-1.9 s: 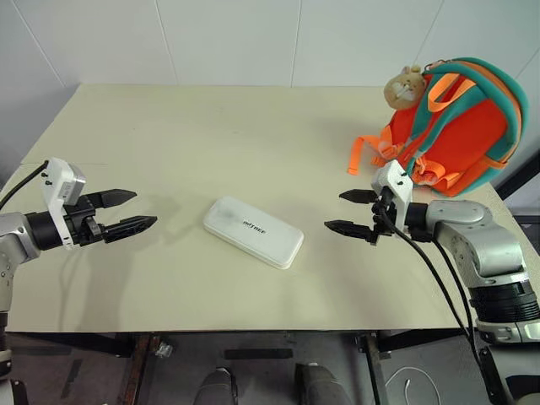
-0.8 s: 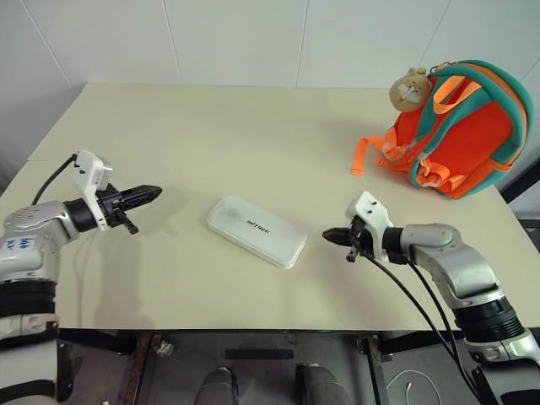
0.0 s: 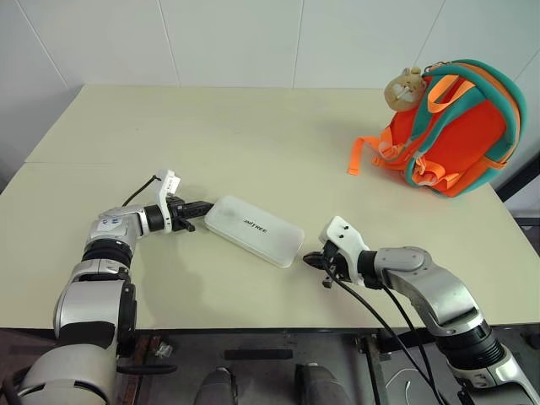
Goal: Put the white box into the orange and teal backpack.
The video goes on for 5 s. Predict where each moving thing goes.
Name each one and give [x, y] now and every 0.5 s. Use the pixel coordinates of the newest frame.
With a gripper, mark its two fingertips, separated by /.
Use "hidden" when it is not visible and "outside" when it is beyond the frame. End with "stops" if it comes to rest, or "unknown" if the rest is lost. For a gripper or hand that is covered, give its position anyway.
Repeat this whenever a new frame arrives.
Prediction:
white box: [254, 232] [256, 236] [261, 243] [266, 250] [270, 256] stops
left gripper: [213, 203]/[213, 206] [213, 213]/[213, 216] [214, 227]/[214, 230] [215, 241]/[215, 244] [217, 253]/[217, 256] [217, 251]/[217, 254] [206, 232]/[211, 236] [200, 226]/[207, 229] [207, 249]/[216, 240] [224, 258]/[234, 242] [234, 255]/[245, 241]
right gripper: [305, 256]/[303, 259] [305, 254]/[303, 256] [312, 254]/[310, 257] [318, 255]/[317, 258] [324, 255]/[323, 258] [326, 259]/[324, 262] [340, 251]/[336, 261] [349, 237]/[341, 262] [345, 232]/[333, 263] [340, 232]/[328, 263] [340, 227]/[328, 258]

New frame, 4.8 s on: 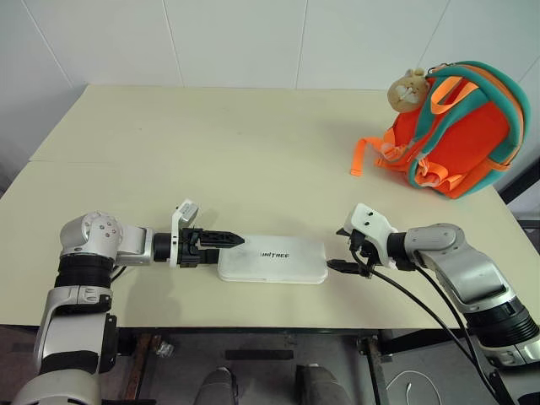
white box: [273, 259] [271, 256] [269, 252] [265, 251] [257, 241] [249, 222] [243, 211] [229, 197] [188, 171] [164, 152] [155, 139]
orange and teal backpack: [456, 128] [456, 128] [456, 128] [454, 128] [448, 125] [446, 121] [437, 118] [419, 116] [348, 143] [304, 166] [306, 176]
beige plush zipper charm: [405, 90] [405, 90] [405, 90] [402, 90] [397, 89] [395, 85] [383, 84] [363, 85] [283, 127] [234, 163] [235, 180]
left gripper: [234, 256]/[245, 240] [234, 254]/[245, 243] [235, 252]/[245, 245] [233, 253]/[242, 247] [227, 246]/[235, 240] [219, 230]/[228, 222] [214, 219]/[222, 212] [202, 205]/[209, 198] [165, 180]/[170, 173] [140, 164]/[145, 156] [126, 158]/[130, 150]
right gripper: [336, 232]/[326, 263] [346, 220]/[332, 249] [357, 208]/[338, 235] [394, 175]/[369, 193] [428, 138]/[399, 149] [414, 124]/[392, 132] [392, 117]/[379, 119] [367, 111]/[361, 106] [324, 146]/[318, 142] [299, 185]/[294, 182] [304, 213]/[300, 211]

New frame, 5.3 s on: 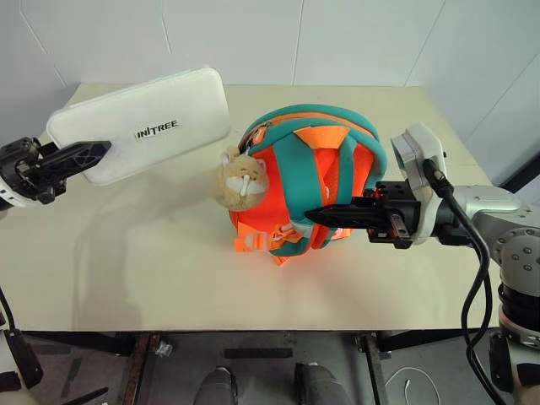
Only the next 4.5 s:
white box: [142, 126] [162, 151] [192, 156] hidden hidden hidden hidden hidden hidden hidden
orange and teal backpack: [309, 177] [308, 176] [310, 174] [308, 173] [306, 172] [304, 171] [302, 171] [302, 173] [299, 176] [297, 177]
beige plush zipper charm: [240, 181] [245, 183] [237, 177] [234, 176] [232, 175] [241, 172] [241, 170] [233, 166] [199, 167] [204, 203]
left gripper: [110, 152]/[111, 144] [127, 167]/[130, 165] [159, 147]/[165, 162] [209, 144]/[214, 162] [260, 141]/[264, 162] [214, 146]/[226, 180] [237, 149]/[249, 182] [233, 150]/[240, 165] [199, 153]/[205, 162] [207, 193]/[212, 200]
right gripper: [309, 215]/[305, 213] [310, 213]/[305, 211] [308, 214]/[304, 213] [303, 211]/[299, 210] [298, 208]/[294, 206] [296, 206]/[291, 204] [293, 207]/[289, 205] [292, 211]/[288, 210] [291, 219]/[286, 217] [289, 222]/[285, 220]

